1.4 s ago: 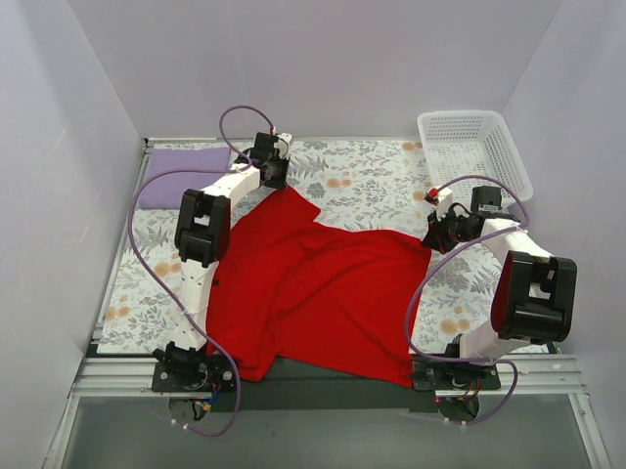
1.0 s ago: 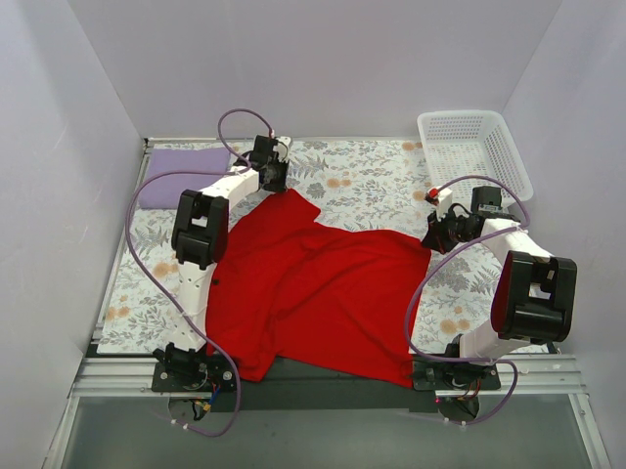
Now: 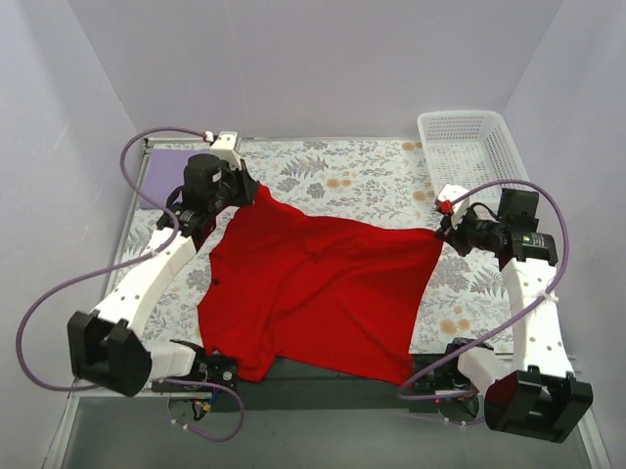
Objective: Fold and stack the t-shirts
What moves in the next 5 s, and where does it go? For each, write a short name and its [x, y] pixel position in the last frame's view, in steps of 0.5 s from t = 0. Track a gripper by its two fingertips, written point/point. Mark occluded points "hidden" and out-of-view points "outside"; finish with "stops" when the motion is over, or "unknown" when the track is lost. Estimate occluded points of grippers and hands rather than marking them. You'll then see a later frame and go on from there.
red t-shirt: [309, 286] [303, 269] [297, 252] [292, 235] [328, 288] [316, 285] [311, 249] [321, 184] [322, 270] [322, 294] [318, 283]
robot's left gripper: [263, 185]/[263, 185] [227, 169]/[227, 169] [161, 143]/[161, 143] [40, 154]/[40, 154] [202, 140]/[202, 140] [234, 180]/[234, 180] [217, 135]/[217, 135] [79, 118]/[79, 118] [78, 142]/[78, 142] [230, 169]/[230, 169] [242, 159]/[242, 159]
robot's right gripper: [436, 232]/[436, 232] [455, 199]/[455, 199] [502, 159]/[502, 159] [578, 133]/[578, 133] [471, 168]/[471, 168] [414, 206]/[414, 206] [423, 177]/[423, 177] [574, 132]/[574, 132] [558, 129]/[558, 129] [422, 208]/[422, 208] [420, 189]/[420, 189]

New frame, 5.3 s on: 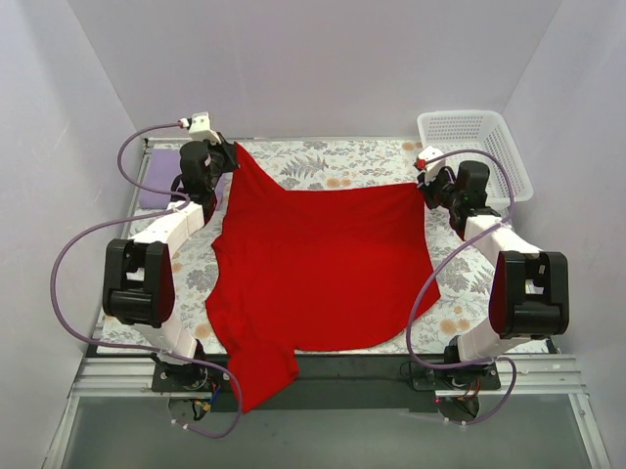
robot's left gripper: [238, 144]/[238, 144] [232, 139]/[232, 139] [239, 154]/[239, 154] [242, 163]/[242, 163] [243, 168]/[243, 168] [244, 171]/[244, 171] [245, 172]/[245, 172] [246, 166]/[246, 166] [246, 173]/[246, 173] [244, 170]/[244, 170] [239, 166]/[239, 166]
robot's right gripper: [418, 184]/[418, 184] [418, 178]/[418, 178] [416, 178]/[416, 178] [415, 180]/[415, 180] [414, 181]/[414, 181] [412, 182]/[412, 182] [413, 182]/[413, 182] [412, 183]/[412, 183] [411, 185]/[411, 185] [411, 187]/[411, 187] [409, 171]/[409, 171]

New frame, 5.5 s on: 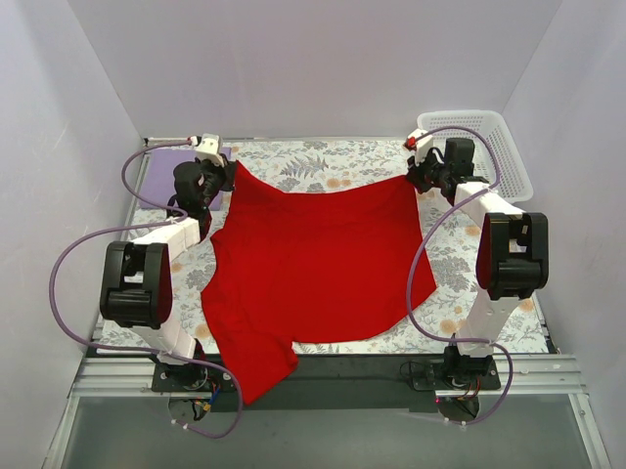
red t-shirt: [311, 272] [311, 272] [311, 272] [310, 273] [309, 274] [308, 275] [308, 277] [308, 280] [308, 282] stops
robot's left gripper: [241, 165]/[241, 165] [243, 168]/[243, 168] [241, 172]/[241, 172] [233, 184]/[233, 184] [230, 190]/[230, 190] [228, 195]/[228, 195] [227, 204]/[227, 204] [227, 207]/[227, 207] [229, 212]/[229, 212] [232, 216]/[232, 216] [235, 217]/[235, 217]
robot's right gripper: [407, 176]/[407, 176] [408, 175]/[408, 175] [407, 180]/[407, 180] [410, 184]/[410, 184] [412, 187]/[412, 187] [413, 191]/[413, 191] [414, 193]/[414, 193] [416, 198]/[416, 198] [417, 201]/[417, 200] [417, 201]/[428, 190] [411, 214]/[422, 201]

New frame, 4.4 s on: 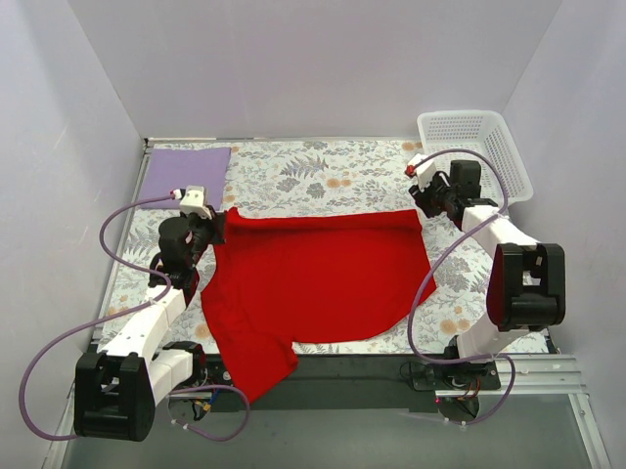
robot's left gripper: [231, 215]/[231, 215] [234, 217]/[234, 217] [238, 222]/[238, 222] [234, 234]/[236, 232] [226, 229]/[238, 216] [252, 235]/[263, 224] [260, 236]/[269, 227] [268, 236]/[269, 235] [280, 238]/[280, 238] [277, 252]/[284, 245] [221, 227]/[228, 211]
robot's right gripper: [417, 202]/[425, 194] [415, 206]/[426, 193] [405, 236]/[416, 222] [406, 252]/[417, 239] stops

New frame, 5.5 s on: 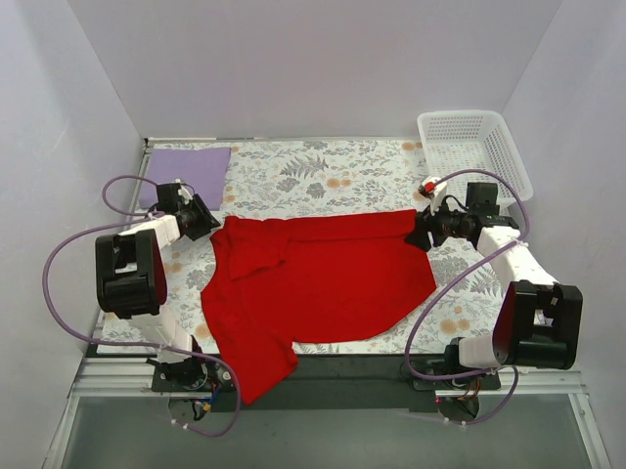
red t-shirt: [307, 285] [307, 285] [306, 285] [298, 284] [298, 284] [297, 284] [297, 284] [297, 284] [295, 284] stops
robot's left gripper: [217, 228]/[220, 219] [223, 228]/[227, 220] [231, 232]/[231, 232] [213, 220]/[213, 220] [201, 229]/[204, 221] [218, 211]/[222, 199] [230, 223]/[234, 219] [221, 218]/[221, 217] [205, 222]/[205, 222] [200, 218]/[200, 218] [198, 221]/[198, 221]

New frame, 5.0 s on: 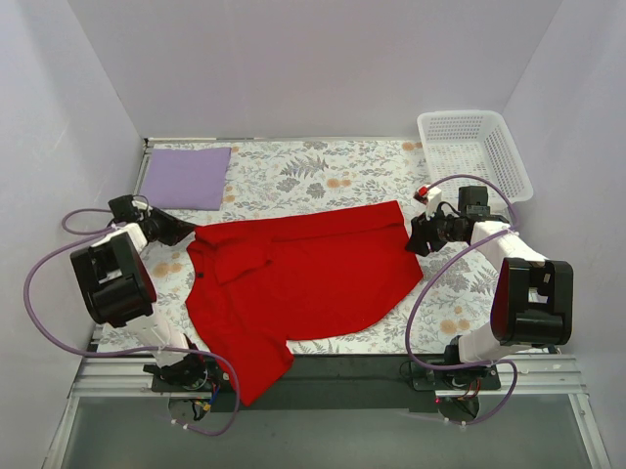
red t-shirt: [291, 283] [291, 283] [291, 283] [290, 283] [277, 282] stops
robot's left gripper: [196, 221]/[196, 221] [185, 225]/[184, 222] [184, 241]/[182, 236] [194, 245]/[194, 244] [168, 240]/[168, 240] [172, 250]/[171, 237] [175, 240]/[174, 223] [182, 245]/[182, 228] [185, 245]/[185, 227] stops
robot's right gripper: [405, 247]/[416, 238] [405, 247]/[416, 239] [405, 248]/[415, 239] [405, 248]/[415, 239] [405, 249]/[415, 240] [378, 234]/[387, 224] [372, 217]/[382, 208] [374, 215]/[384, 207] [376, 214]/[386, 206] [372, 211]/[381, 206] [377, 212]/[378, 212]

